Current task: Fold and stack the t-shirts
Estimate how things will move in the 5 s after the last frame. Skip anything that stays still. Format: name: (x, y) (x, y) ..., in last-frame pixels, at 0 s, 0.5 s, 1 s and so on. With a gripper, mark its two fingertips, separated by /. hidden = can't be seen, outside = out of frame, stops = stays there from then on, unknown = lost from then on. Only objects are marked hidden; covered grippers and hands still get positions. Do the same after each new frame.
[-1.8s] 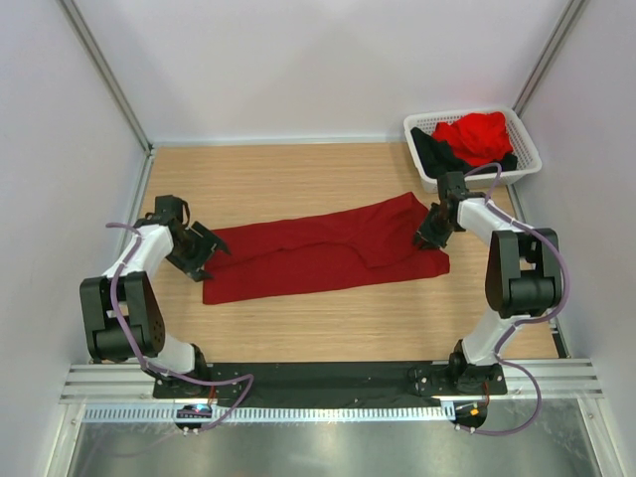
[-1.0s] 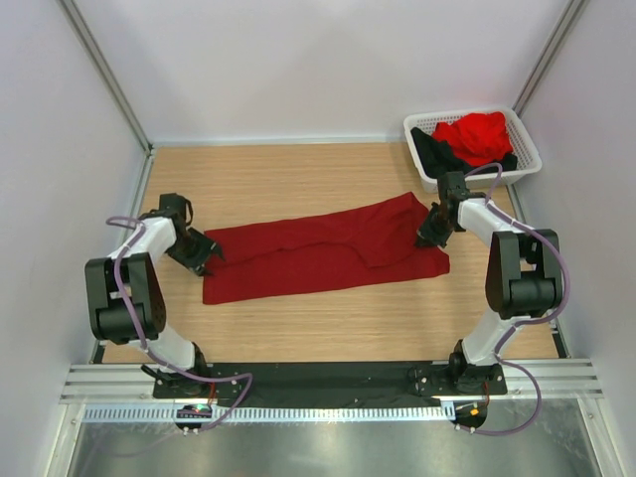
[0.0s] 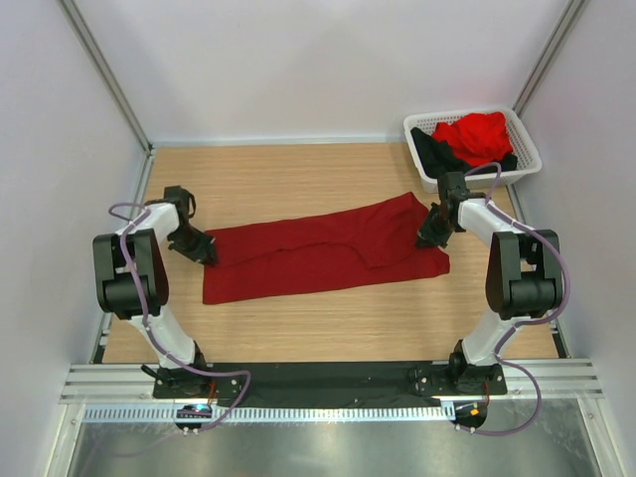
dark red t-shirt: (327, 253) (326, 251) (326, 246) (326, 239) (326, 235) (326, 233) (326, 233) (326, 233) (326, 233) (326, 230) (325, 227)
robot's left gripper: (214, 265)/(215, 263) (204, 231)/(204, 231) (203, 214)/(203, 214) (211, 197)/(211, 197) (215, 194)/(215, 194) (205, 188)/(216, 175) (209, 183)/(216, 176) (206, 189)/(217, 184) (213, 191)/(219, 189) (217, 187)/(217, 187) (214, 173)/(214, 173)
robot's right gripper: (418, 246)/(418, 246) (419, 209)/(419, 209) (410, 175)/(410, 175) (406, 153)/(406, 153) (407, 150)/(407, 150) (406, 150)/(406, 150) (405, 150)/(405, 150) (405, 151)/(405, 151) (405, 151)/(405, 151) (404, 150)/(404, 150) (406, 141)/(406, 141)

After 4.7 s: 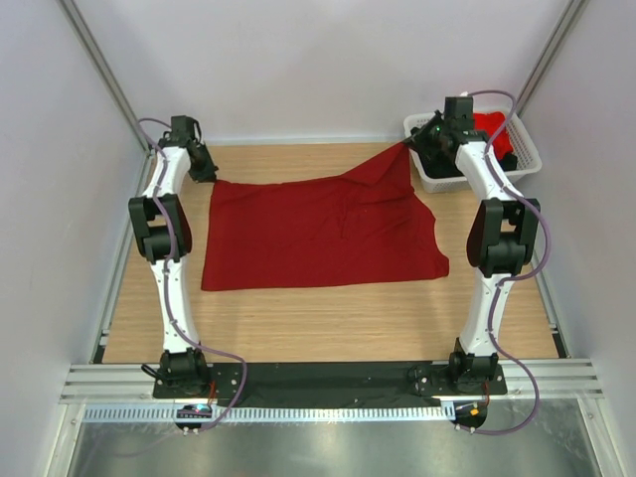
dark red t-shirt: (326, 229) (325, 226) (325, 230) (324, 238) stops
robot's left gripper: (216, 180)/(216, 180) (215, 170)/(215, 170) (215, 175)/(215, 175) (207, 190)/(207, 190) (208, 225)/(208, 225) (208, 231)/(208, 231) (197, 237)/(205, 232) (210, 217)/(215, 213) (228, 242)/(231, 240) (227, 248)/(229, 247) (225, 243)/(228, 242)
robot's right gripper: (406, 143)/(406, 143) (406, 142)/(406, 142) (410, 164)/(410, 164) (419, 194)/(419, 194) (421, 218)/(421, 218) (421, 223)/(421, 223) (421, 234)/(421, 234) (420, 234)/(420, 234) (414, 228)/(414, 228) (422, 252)/(433, 262) (394, 240)/(409, 245)

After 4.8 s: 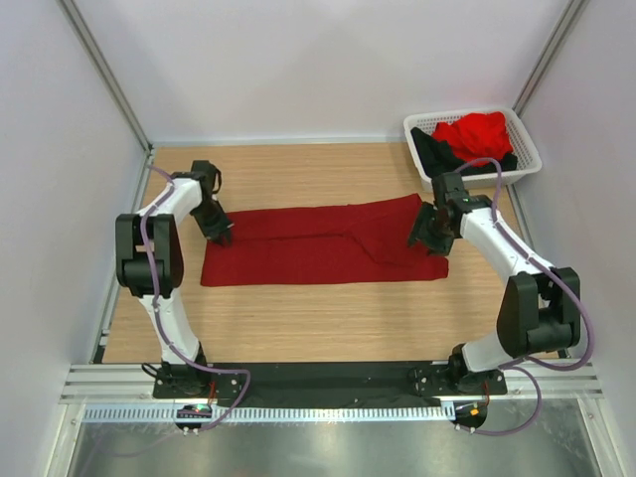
dark red t-shirt: (325, 242) (325, 242) (324, 243) (320, 240) (313, 234) (309, 231) (309, 231) (309, 231) (317, 238) (325, 245) (326, 248)
robot's left gripper: (226, 246)/(228, 244) (225, 244)/(227, 243) (222, 254)/(224, 253) (219, 255)/(222, 253) (215, 267)/(223, 260) (204, 254)/(216, 242) (194, 254)/(206, 242) (193, 262)/(206, 250) (194, 263)/(208, 251) stops
robot's right gripper: (410, 246)/(427, 253) (391, 219)/(407, 224) (392, 212)/(409, 222) (385, 216)/(401, 225) (362, 195)/(379, 202) (340, 170)/(364, 175) (263, 203)/(291, 205) (259, 234)/(285, 231) (276, 251)/(301, 245) (304, 263)/(331, 256) (338, 184)/(365, 189)

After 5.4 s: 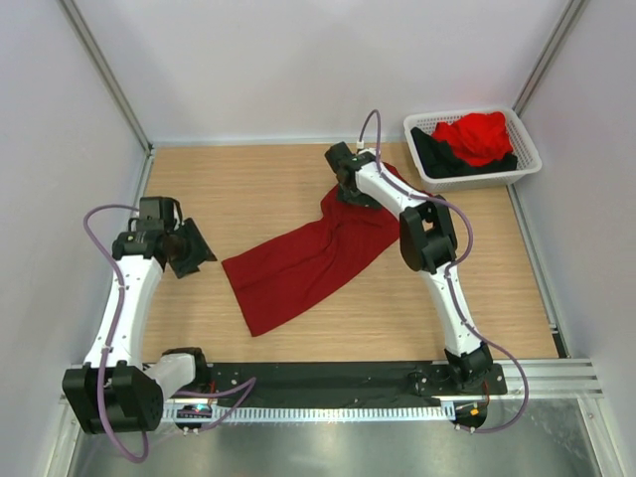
dark red t-shirt: (327, 249) (307, 240) (303, 237) (304, 238) (321, 247) (322, 247) (317, 245) (309, 241) stops
robot's left gripper: (200, 268)/(214, 258) (200, 275)/(214, 265) (225, 268)/(240, 262) (237, 284)/(250, 280) (278, 319)/(292, 315) (298, 294)/(315, 286) (249, 267)/(265, 257) (234, 273)/(251, 262) (271, 290)/(278, 285) (303, 321)/(306, 320) (299, 332)/(306, 328)
robot's right gripper: (352, 203)/(376, 208) (318, 181)/(342, 182) (322, 167)/(349, 170) (365, 191)/(395, 196) (369, 205)/(397, 211) (348, 183)/(374, 187) (319, 192)/(344, 191) (290, 186)/(315, 183) (321, 170)/(349, 170) (354, 281)/(362, 282) (361, 315)/(368, 316)

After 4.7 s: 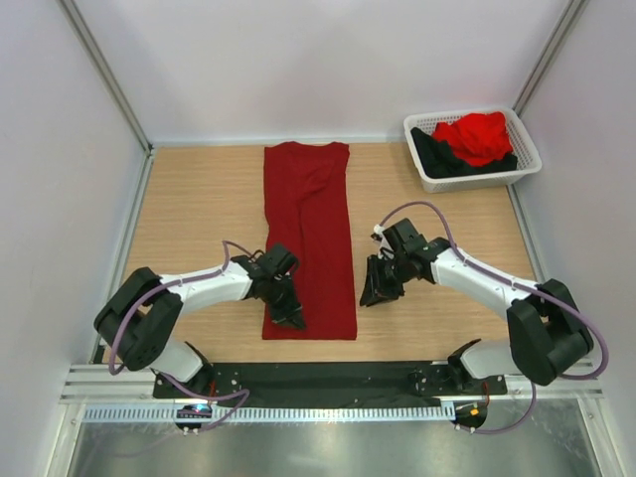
dark red t-shirt: (309, 241) (306, 243) (306, 243) (306, 243) (306, 243) (306, 244) (306, 246) (305, 248) (305, 245) (305, 231) (304, 220)
robot's left gripper: (303, 327)/(305, 326) (287, 328)/(305, 318) (252, 341)/(266, 334) (249, 334)/(260, 330) (250, 334)/(265, 327) (249, 339)/(264, 333) (262, 334)/(264, 333) (263, 338)/(264, 337) (261, 345)/(261, 345) (267, 309)/(267, 309) (261, 253)/(262, 252)
robot's right gripper: (361, 303)/(366, 304) (361, 325)/(372, 327) (354, 331)/(365, 334) (349, 333)/(359, 337) (351, 335)/(359, 339) (347, 335)/(356, 340) (345, 336)/(353, 341) (352, 340)/(352, 340) (357, 343)/(357, 343) (350, 299)/(350, 299) (346, 247)/(346, 247)

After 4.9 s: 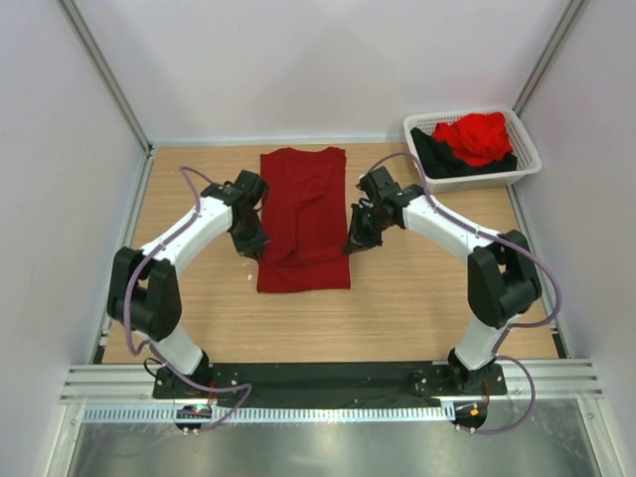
dark red t-shirt: (304, 221) (304, 214) (304, 210) (305, 208) (306, 208) (306, 208) (310, 214) (313, 235) (314, 249) stops
robot's left gripper: (260, 258)/(261, 258) (262, 230)/(262, 230) (263, 222)/(264, 222) (264, 221)/(265, 220) (241, 198)/(252, 192) (277, 236)/(283, 232) (281, 259)/(287, 256) (286, 303)/(293, 301) (289, 278)/(296, 275) (285, 277)/(288, 276) (271, 278)/(274, 277)
robot's right gripper: (346, 251)/(346, 251) (344, 223)/(344, 223) (344, 217)/(344, 217) (342, 211)/(342, 211) (350, 189)/(359, 195) (335, 225)/(340, 227) (341, 250)/(343, 251) (350, 287)/(357, 289) (349, 271)/(360, 272) (340, 251)/(347, 252) (355, 239)/(359, 240)

